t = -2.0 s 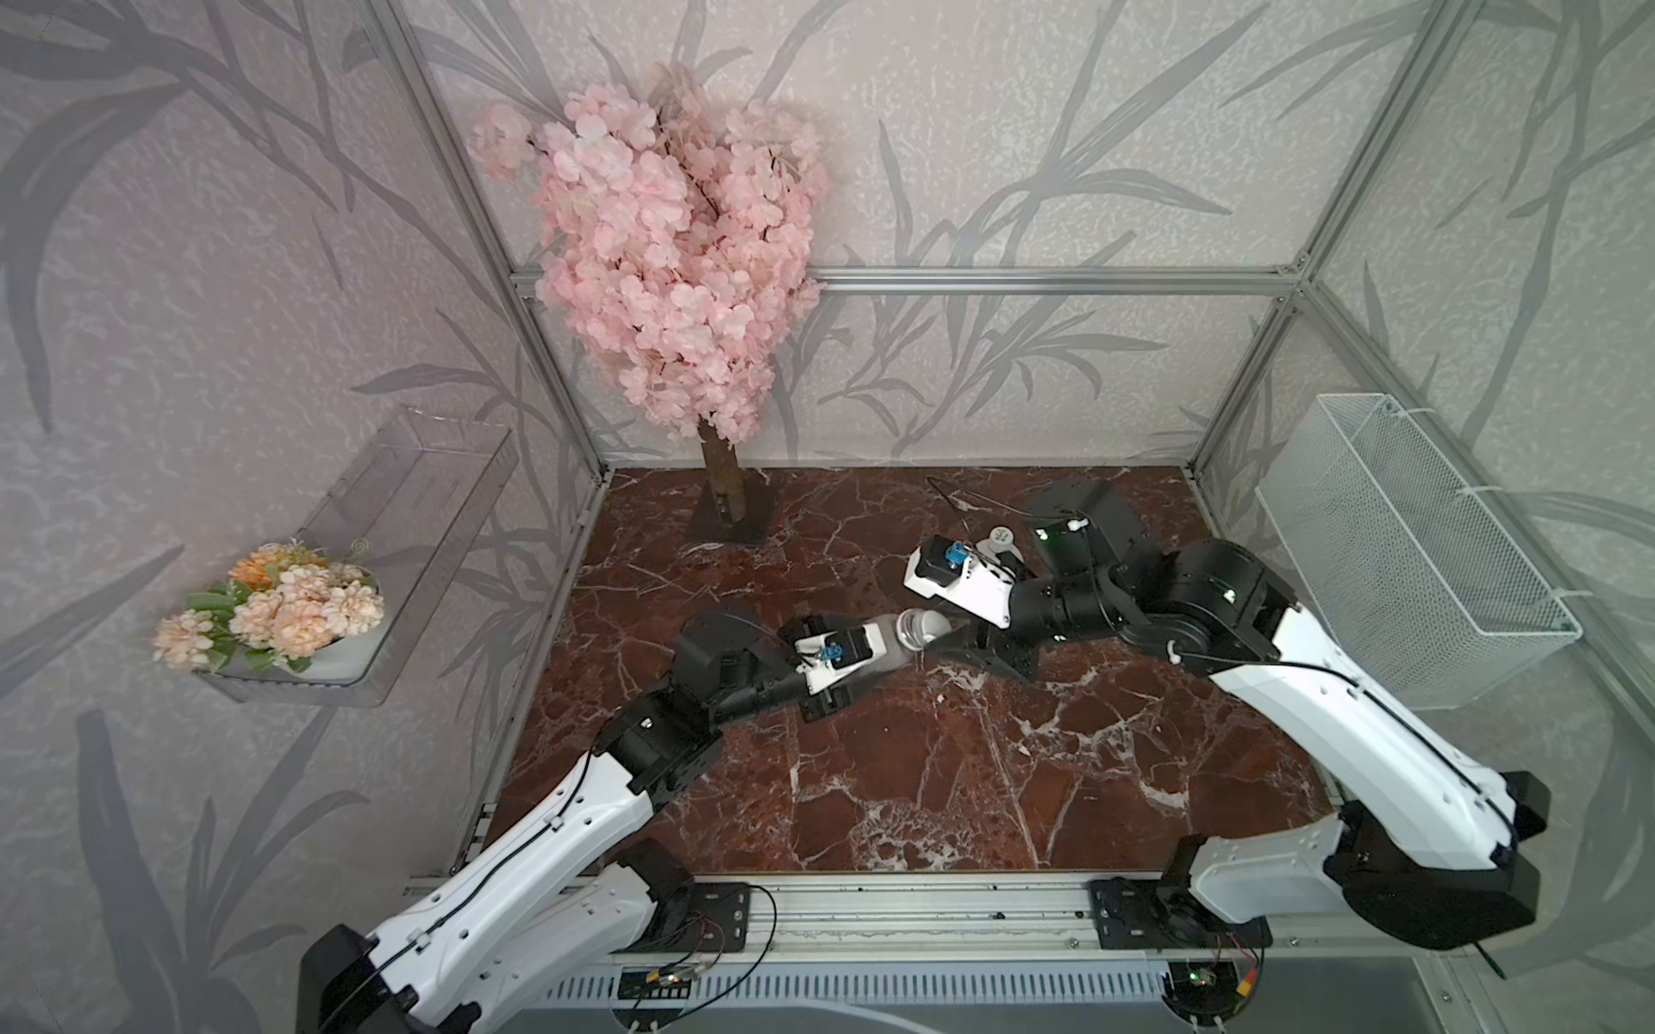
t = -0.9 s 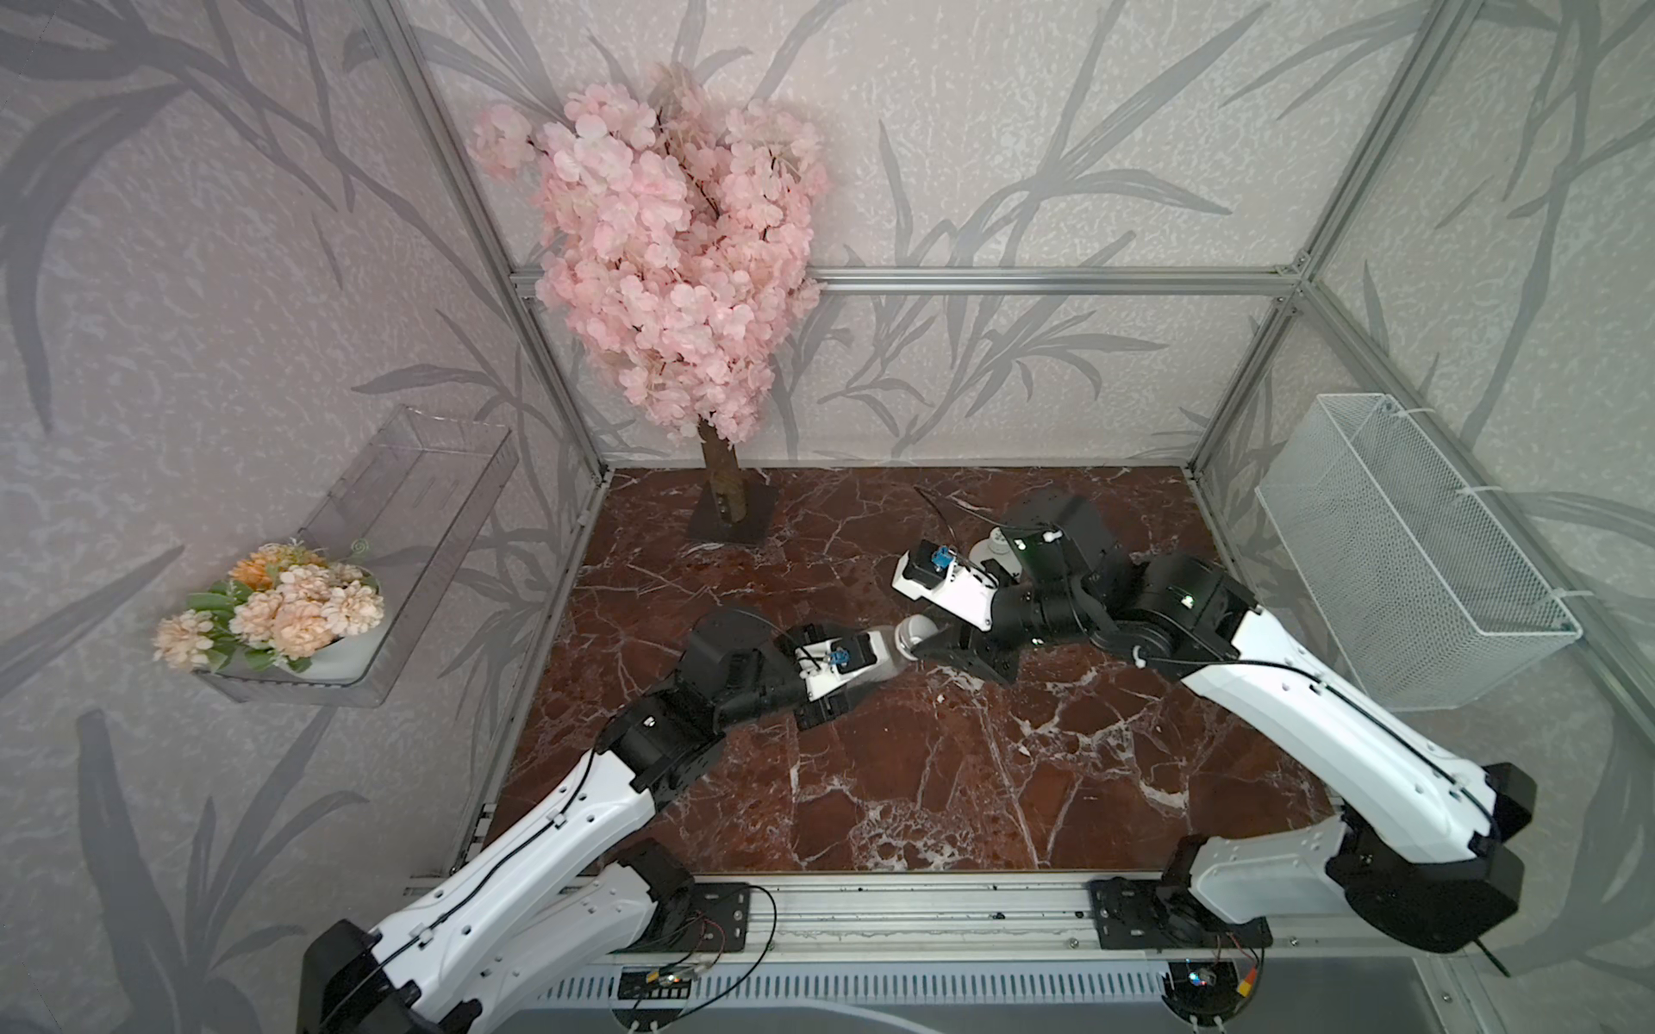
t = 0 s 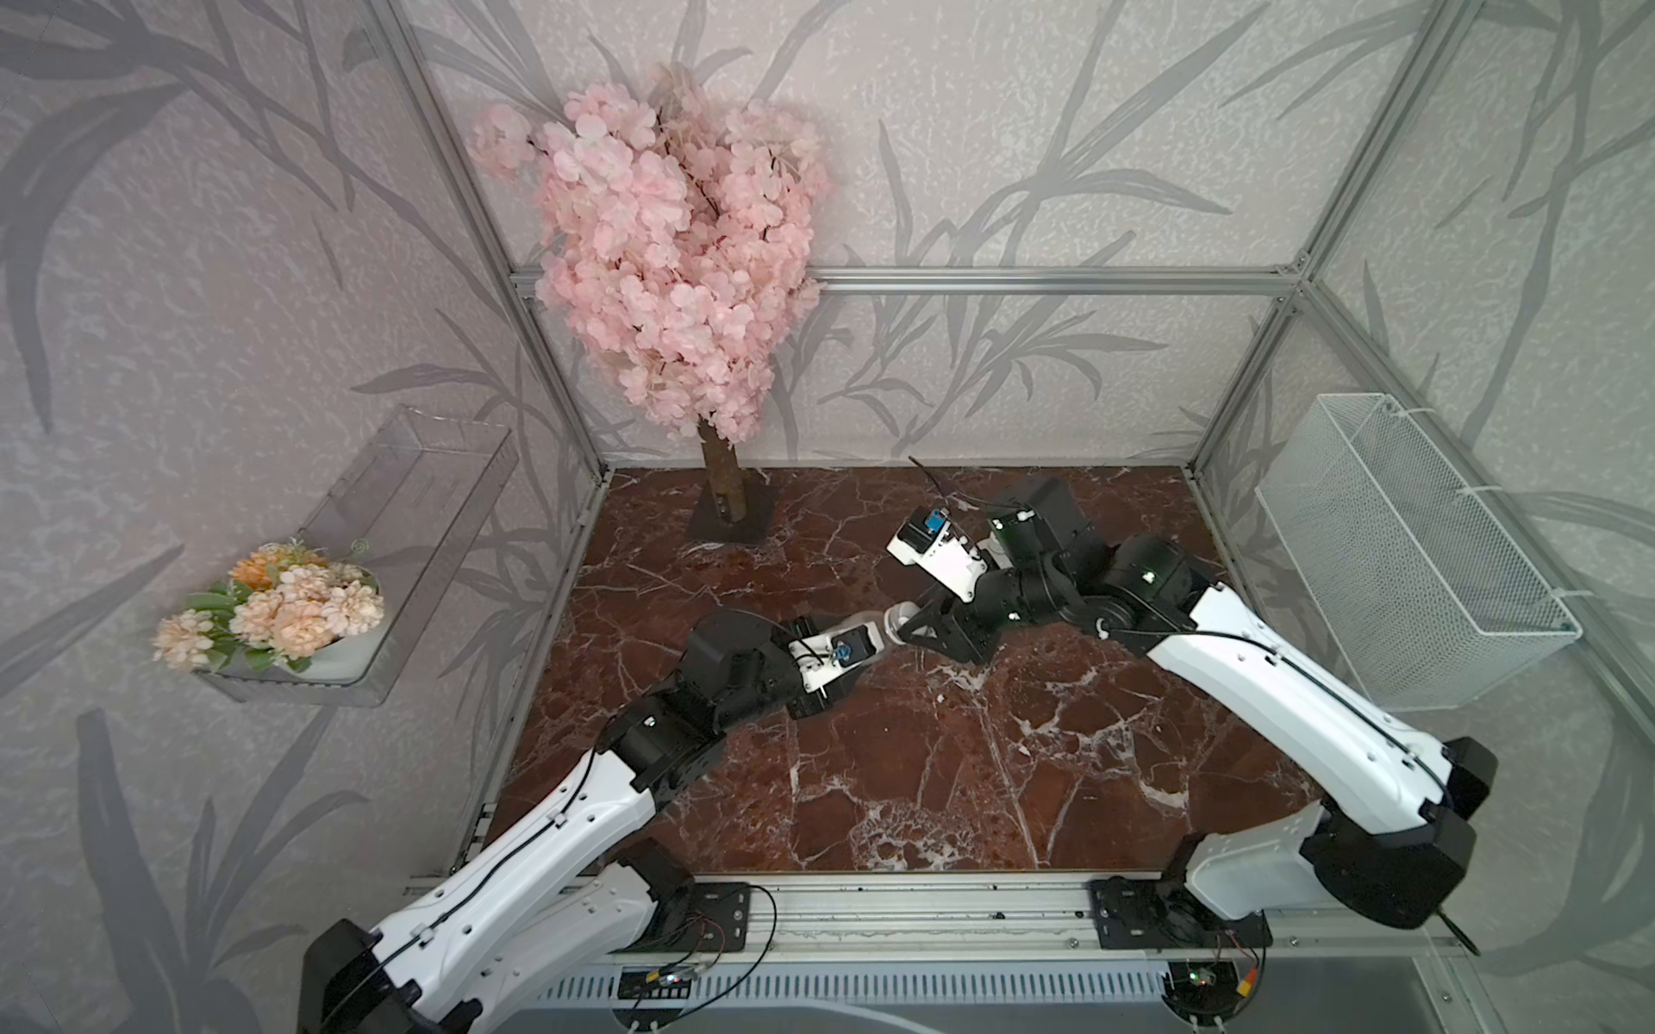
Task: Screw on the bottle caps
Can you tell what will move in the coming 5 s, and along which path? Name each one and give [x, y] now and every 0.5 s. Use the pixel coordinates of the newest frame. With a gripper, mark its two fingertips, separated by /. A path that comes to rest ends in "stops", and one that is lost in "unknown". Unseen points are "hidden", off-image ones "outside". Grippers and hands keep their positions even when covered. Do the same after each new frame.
clear bottle with green label: [838, 649] [827, 636] [820, 620] [812, 618] [796, 606] [781, 595] [790, 612] [802, 623] [809, 626] [845, 651] [869, 667]
white bottle cap: [902, 620] [892, 605] [884, 589] [877, 592] [869, 587] [861, 582] [865, 599] [874, 610] [877, 607] [912, 635] [936, 654]
robot's left gripper: [852, 619]/[868, 660] [839, 597]/[857, 635] [834, 590]/[856, 627] [823, 587]/[842, 623] [813, 568]/[830, 602] [795, 571]/[813, 602] [803, 591]/[824, 622] [814, 601]/[835, 633] [820, 594]/[843, 626] [871, 617]/[886, 659] [895, 641]/[905, 686]
robot's right gripper: [900, 639]/[914, 614] [886, 617]/[905, 603] [876, 598]/[895, 589] [868, 599]/[889, 598] [861, 580]/[880, 593] [851, 578]/[865, 595] [857, 597]/[874, 611] [862, 606]/[883, 621] [858, 608]/[884, 625] [949, 609]/[971, 585] [964, 690]/[972, 633]

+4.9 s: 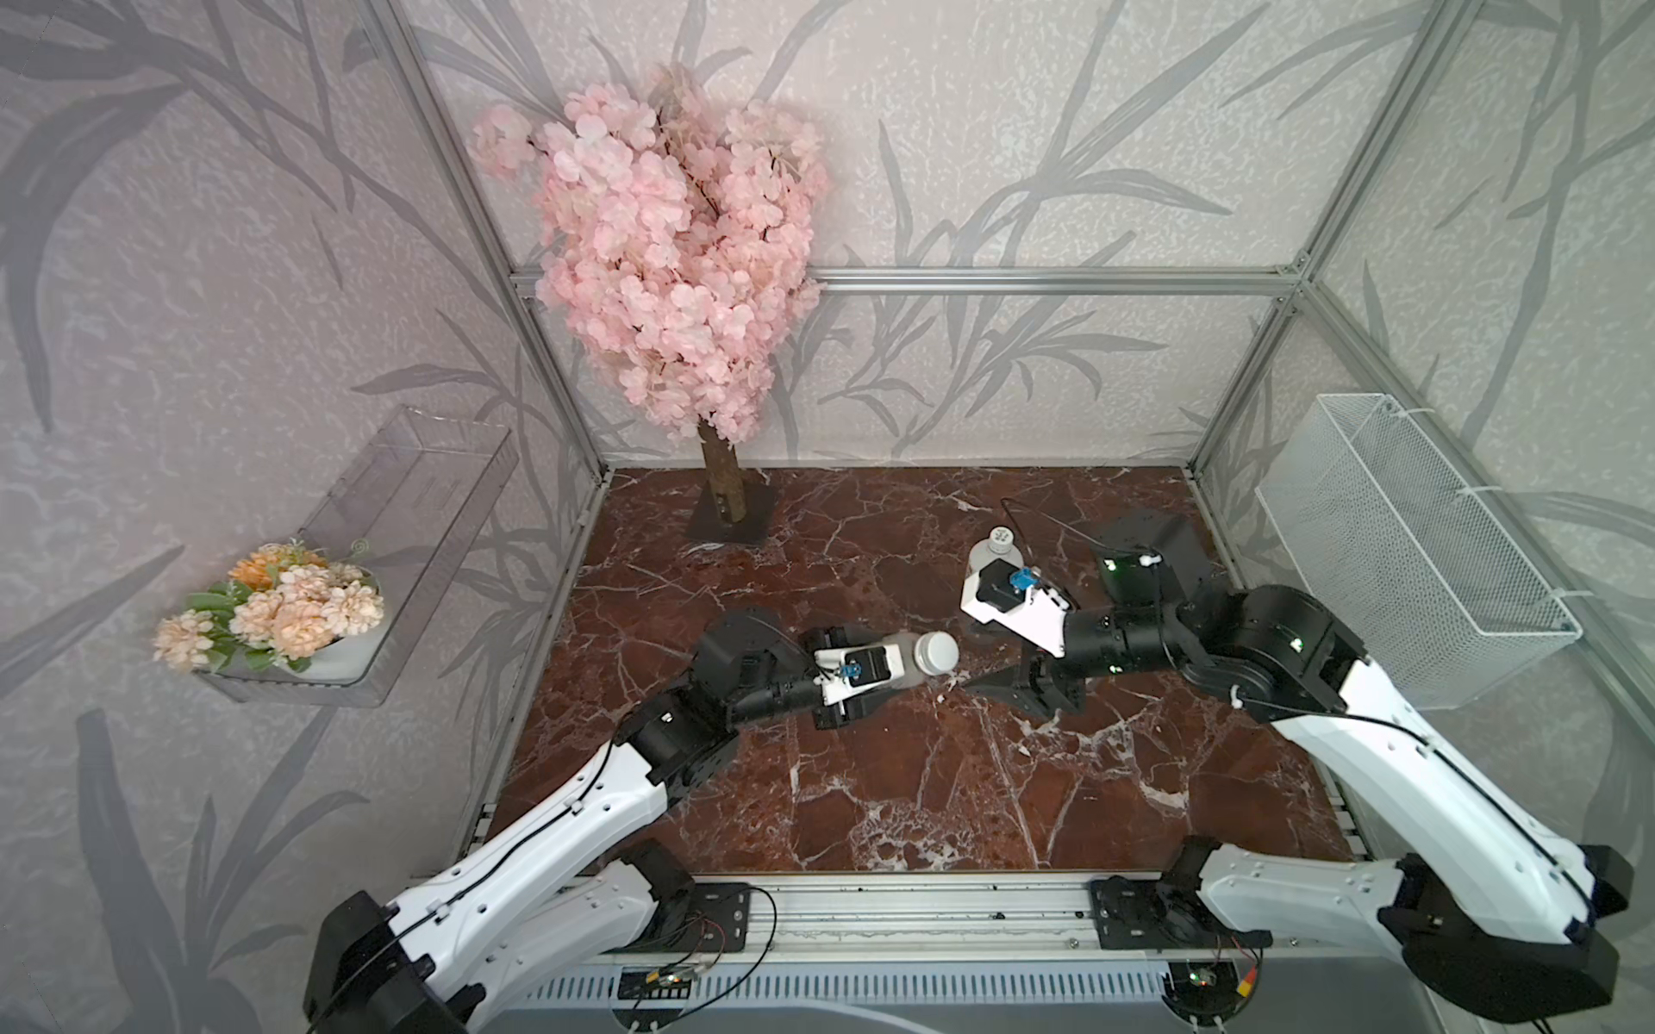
clear bottle with green label: [869, 667] [871, 669] [872, 670] [864, 662] [840, 637] [818, 615] [814, 612] [842, 642] [863, 655] [870, 652] [877, 649]
white bottle cap: [936, 654] [938, 657] [939, 658] [929, 644] [907, 614] [889, 597] [884, 596] [910, 625] [925, 632] [922, 623] [918, 615]
robot's left gripper: [895, 639]/[905, 684] [899, 647]/[908, 693] [899, 648]/[908, 693] [894, 638]/[905, 683] [858, 600]/[877, 638] [835, 583]/[856, 617] [824, 581]/[844, 613] [870, 610]/[885, 651] [887, 627]/[901, 671] stops
robot's right gripper: [967, 686]/[975, 630] [943, 688]/[949, 631] [938, 681]/[941, 640] [935, 675]/[942, 639] [895, 623]/[917, 608] [878, 599]/[900, 604] [869, 592]/[888, 602] [922, 604]/[946, 584] [946, 681]/[959, 627] [909, 647]/[929, 599] [892, 630]/[905, 602]

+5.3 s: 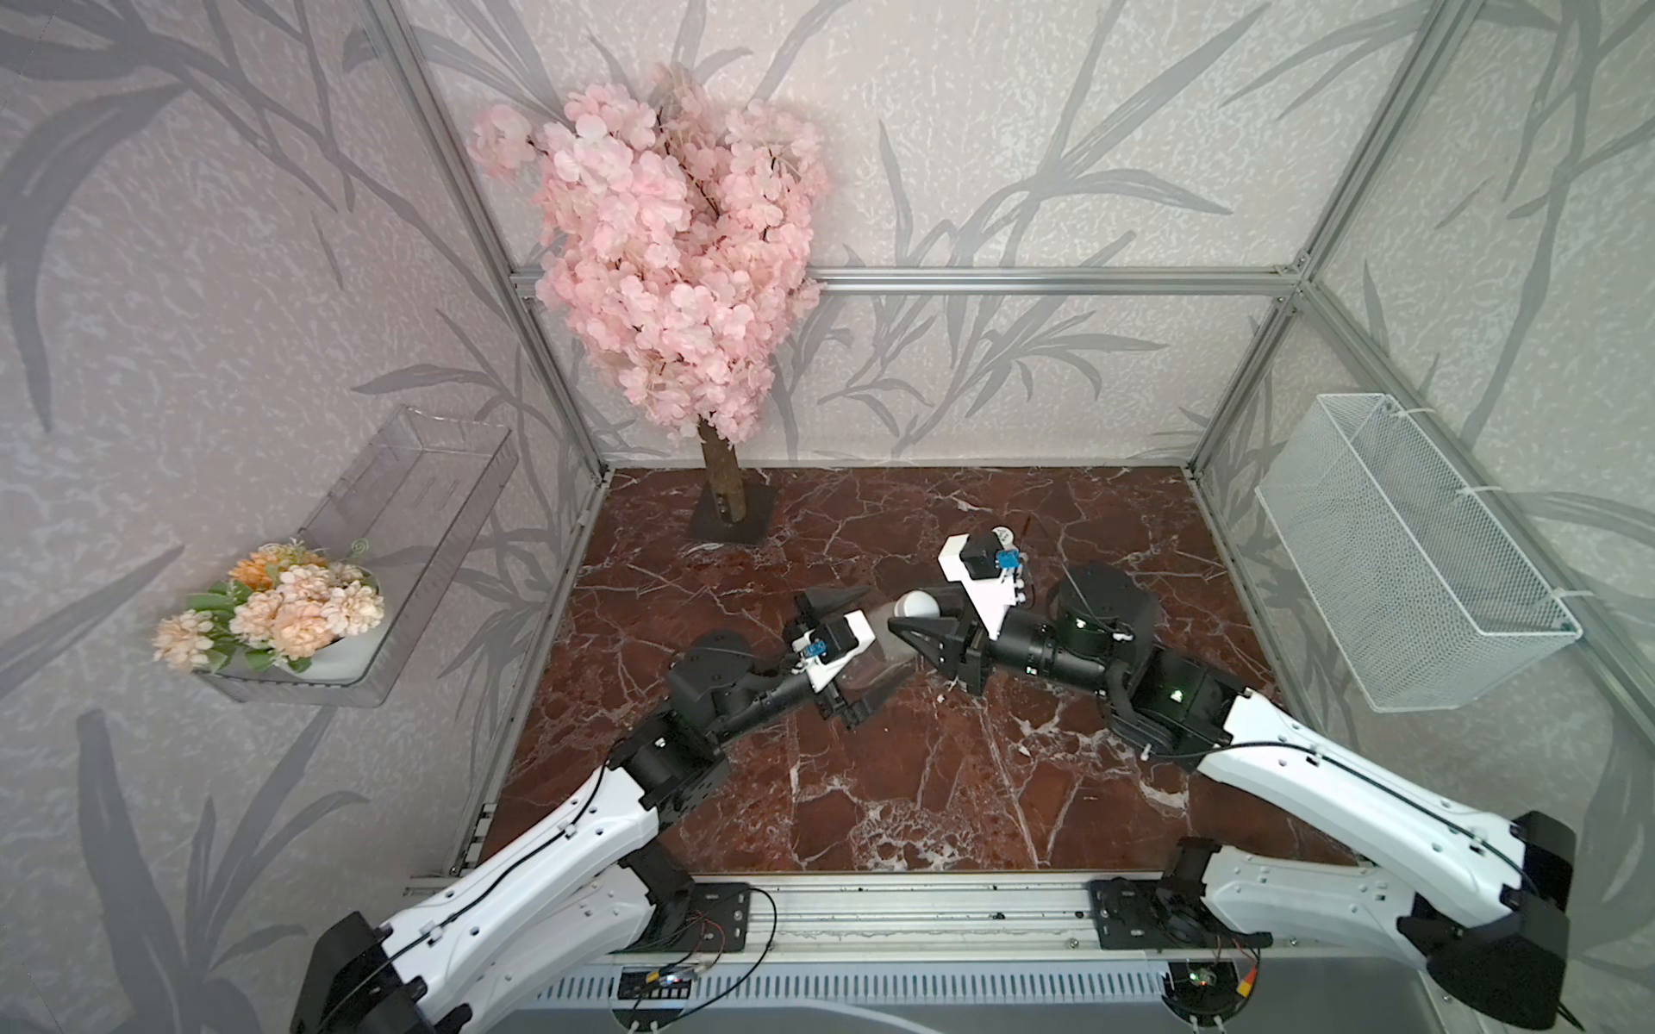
white bottle cap: [915, 610] [882, 605] [864, 613] stops
robot's left gripper: [869, 593]/[911, 669] [784, 585]/[851, 644] [755, 583]/[828, 630] [755, 584]/[827, 630] [755, 584]/[827, 630] [756, 584]/[827, 631] [724, 576]/[803, 609] [657, 591]/[732, 594] [650, 608]/[719, 600] [638, 608]/[705, 594] [636, 609]/[703, 594]
robot's right gripper: [890, 623]/[905, 596] [862, 617]/[881, 595] [844, 624]/[863, 605] [840, 625]/[865, 602] [840, 633]/[870, 603] [832, 638]/[880, 593] [876, 566]/[936, 517] [1065, 584]/[1134, 575] [1093, 617]/[1155, 624] [1099, 609]/[1160, 618] [1098, 601]/[1159, 608]

